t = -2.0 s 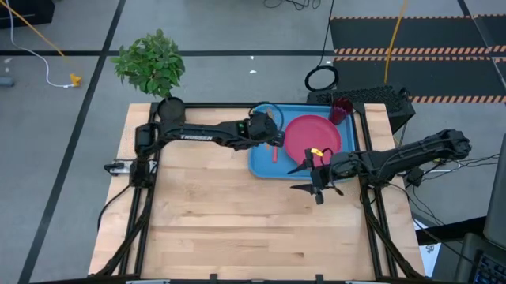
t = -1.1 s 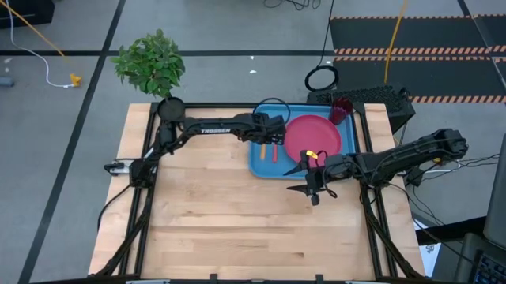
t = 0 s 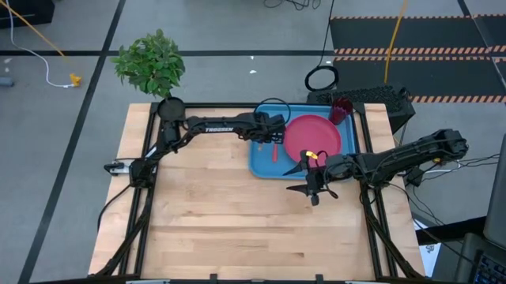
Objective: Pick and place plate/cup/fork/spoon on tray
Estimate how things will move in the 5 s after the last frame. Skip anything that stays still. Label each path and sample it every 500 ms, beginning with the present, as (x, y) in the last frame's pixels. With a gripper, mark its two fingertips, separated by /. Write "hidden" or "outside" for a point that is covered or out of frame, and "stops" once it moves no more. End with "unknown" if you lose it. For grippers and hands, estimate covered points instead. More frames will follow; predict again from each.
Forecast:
robot's left gripper: (263, 136)/(265, 136) (263, 136)/(266, 137) (263, 138)/(266, 139) (262, 139)/(267, 140) (261, 139)/(267, 140) (262, 143)/(269, 144) (264, 147)/(270, 148) (264, 147)/(270, 149) (266, 144)/(267, 144) (269, 145)/(269, 145) (270, 151)/(270, 152)

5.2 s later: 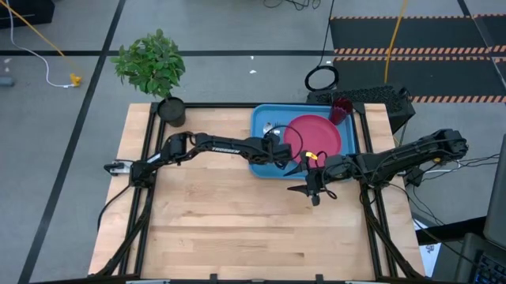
robot's left gripper: (269, 151)/(270, 151) (268, 153)/(268, 153) (267, 150)/(267, 150) (267, 147)/(268, 147) (269, 133)/(269, 133) (266, 151)/(267, 151) (265, 165)/(265, 165) (246, 166)/(246, 167) (220, 165)/(220, 166) (211, 162)/(211, 163) (209, 163)/(209, 163)
robot's right gripper: (287, 188)/(284, 176) (287, 188)/(284, 176) (287, 188)/(284, 176) (287, 188)/(284, 176) (294, 172)/(293, 160) (306, 160)/(306, 152) (307, 165)/(307, 164) (307, 168)/(307, 168) (311, 166)/(311, 166) stops

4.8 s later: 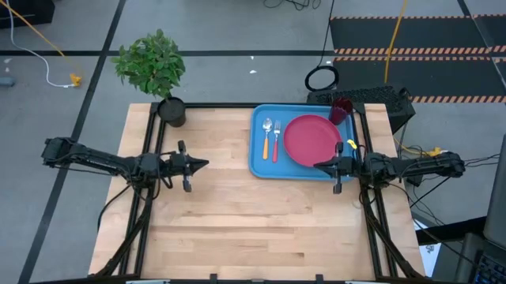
robot's left gripper: (209, 163)/(209, 163) (209, 163)/(209, 163) (209, 162)/(209, 162) (209, 161)/(209, 161) (209, 162)/(209, 162) (209, 162)/(209, 163) (202, 159)/(202, 160) (198, 161)/(198, 161) stops

